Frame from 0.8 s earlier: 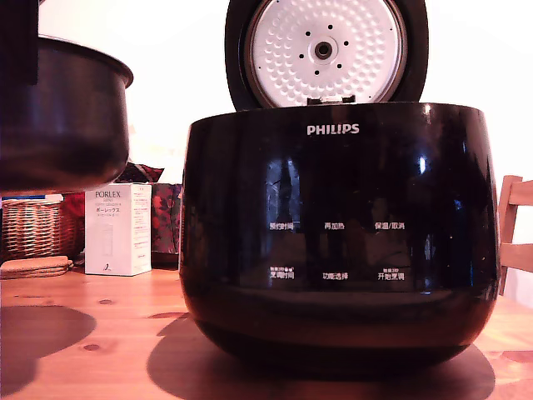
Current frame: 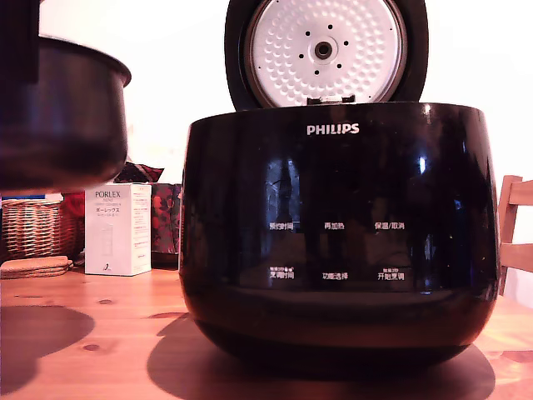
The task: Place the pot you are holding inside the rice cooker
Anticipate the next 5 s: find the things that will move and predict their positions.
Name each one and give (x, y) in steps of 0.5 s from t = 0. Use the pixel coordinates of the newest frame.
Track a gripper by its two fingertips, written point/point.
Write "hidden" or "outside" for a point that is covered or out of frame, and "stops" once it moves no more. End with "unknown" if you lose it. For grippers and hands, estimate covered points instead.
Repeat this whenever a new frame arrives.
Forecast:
black inner pot: (47, 115) (123, 84) (199, 52) (283, 44) (326, 55) (329, 72) (326, 91) (323, 105) (324, 115) (325, 145) (326, 156)
black robot gripper: (29, 82)/(34, 78) outside outside outside (310, 47)/(315, 43) (305, 66)/(311, 61) (298, 93)/(305, 87) (296, 104)/(304, 98) (298, 106)/(306, 100) (307, 108)/(318, 101) (292, 108)/(303, 102)

